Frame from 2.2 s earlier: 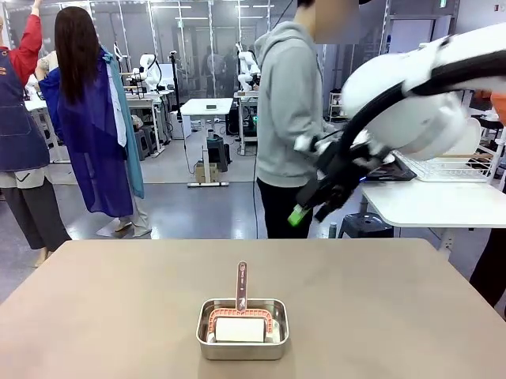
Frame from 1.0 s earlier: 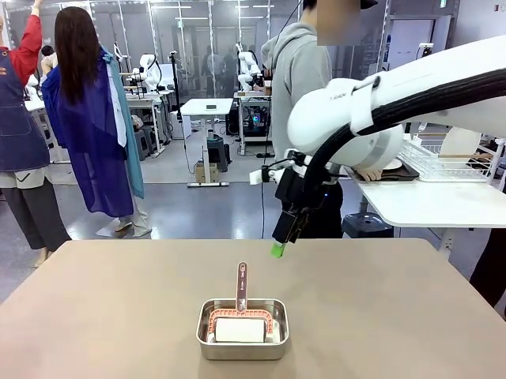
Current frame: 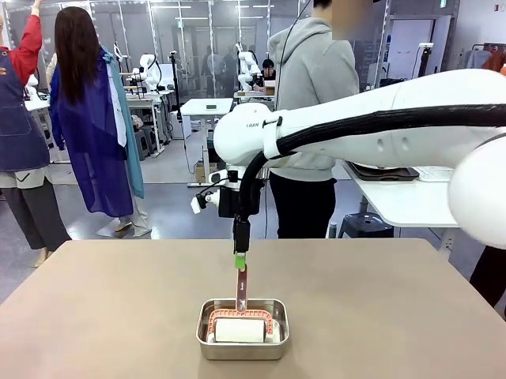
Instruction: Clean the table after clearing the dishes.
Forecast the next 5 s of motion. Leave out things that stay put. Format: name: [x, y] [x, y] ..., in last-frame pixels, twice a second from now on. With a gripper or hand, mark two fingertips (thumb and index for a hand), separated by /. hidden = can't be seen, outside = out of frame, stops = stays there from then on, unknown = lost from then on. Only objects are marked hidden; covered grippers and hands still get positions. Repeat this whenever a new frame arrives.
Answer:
pink lint roller: [240, 317] [240, 317] [240, 317] [240, 317] [240, 317] [239, 311] [237, 295] [235, 280] [283, 265] [344, 289] [325, 271]
metal utensil: hidden hidden hidden [376, 119] [379, 116] [379, 114] hidden hidden [420, 132] stops
hand on the left: outside outside outside [369, 117]/[374, 121] [370, 115]/[375, 119] [371, 115]/[375, 120] outside outside [402, 126]/[403, 133] [374, 152]/[371, 159] [382, 142]/[381, 150]
robot's right gripper: [238, 255]/[239, 267] [240, 260]/[241, 268] [245, 269]/[246, 273] [241, 282]/[242, 283] [238, 292]/[239, 292] [240, 290]/[241, 289] [241, 290]/[241, 290] [237, 255]/[235, 255] [302, 229]/[296, 226] [369, 268]/[363, 264] [346, 247]/[340, 243]

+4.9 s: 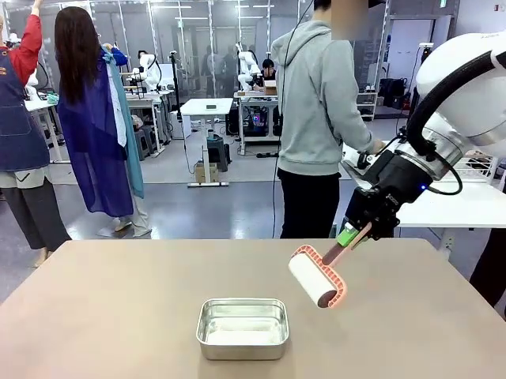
pink lint roller: [324, 270] [328, 273] [327, 275] [319, 283] [323, 291] [368, 290] [420, 289] [448, 267] [455, 245] stops
white plate: [376, 162] [376, 162] [376, 162] [376, 162] [376, 162] [376, 162] [376, 162] [376, 162] [376, 162] hidden [379, 144]
dark grey cloth: hidden [368, 138] [367, 135] [366, 134] [365, 131] [352, 129] [348, 135] [349, 137] hidden [364, 124] [376, 138]
red-handled utensil: hidden [372, 133] [371, 130] hidden hidden [409, 98] [410, 120] [410, 136] stops
hand on the left: [384, 144]/[383, 152] [372, 133]/[373, 139] [370, 124]/[372, 129] [368, 123]/[370, 128] [366, 122]/[368, 127] [397, 106]/[399, 110] [415, 110]/[412, 119] [421, 115]/[421, 123] [387, 160]/[381, 170] [379, 156]/[374, 163] [375, 143]/[377, 150]
robot's right gripper: [347, 247]/[341, 244] [347, 262]/[341, 256] [349, 261]/[344, 256] [339, 272]/[334, 267] [343, 283]/[338, 278] [390, 278]/[384, 274] [443, 275]/[435, 272] [470, 250]/[462, 247] [480, 225]/[472, 222] stops

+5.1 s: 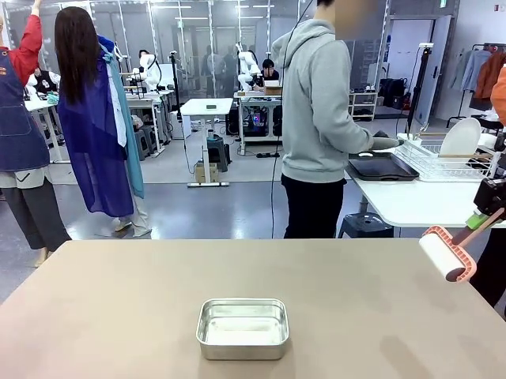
pink lint roller: [455, 248] [405, 234] [337, 258] [268, 283] [253, 288] [250, 295] [249, 303] stops
white plate: [379, 144] [390, 146] [399, 139] [408, 133] [443, 129] [456, 139] [452, 142] stops
dark grey cloth: [379, 141] [376, 135] hidden hidden [360, 143] [353, 141] hidden hidden hidden hidden hidden
hand on the left: [374, 140]/[377, 147] [378, 143]/[380, 150] [388, 138]/[389, 144] [398, 133]/[399, 139] [435, 118]/[436, 122] outside outside [360, 185]/[353, 192] [338, 193]/[329, 199] [341, 193]/[332, 199] [332, 194]/[323, 200]
robot's right gripper: [478, 228]/[470, 226] [412, 198]/[406, 199] [287, 217]/[284, 221] [257, 254]/[255, 258] [257, 252]/[255, 256] [246, 269]/[245, 273] [246, 274]/[245, 279] [246, 278]/[245, 283] [248, 266]/[246, 282] stops

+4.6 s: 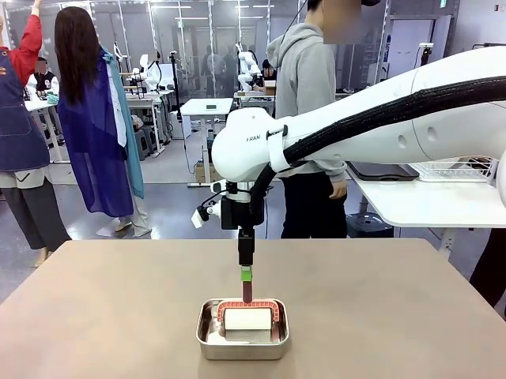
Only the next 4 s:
hand on the left: [343, 193]/[334, 199] [329, 194]/[320, 200] [266, 205]/[262, 213] [204, 216]/[203, 226] [212, 216]/[211, 226] [217, 217]/[215, 228] [209, 220]/[207, 232] stops
hand on the right: outside outside outside [293, 213]/[296, 221] [299, 221]/[301, 229] [302, 227]/[303, 235] [296, 226]/[298, 234] [292, 228]/[294, 236] [291, 229]/[293, 237]
robot's right gripper: [247, 263]/[245, 280] [248, 263]/[245, 280] [248, 263]/[245, 279] [249, 258]/[244, 271] [293, 215]/[286, 202] [346, 217]/[345, 189] [454, 239]/[451, 211] outside outside

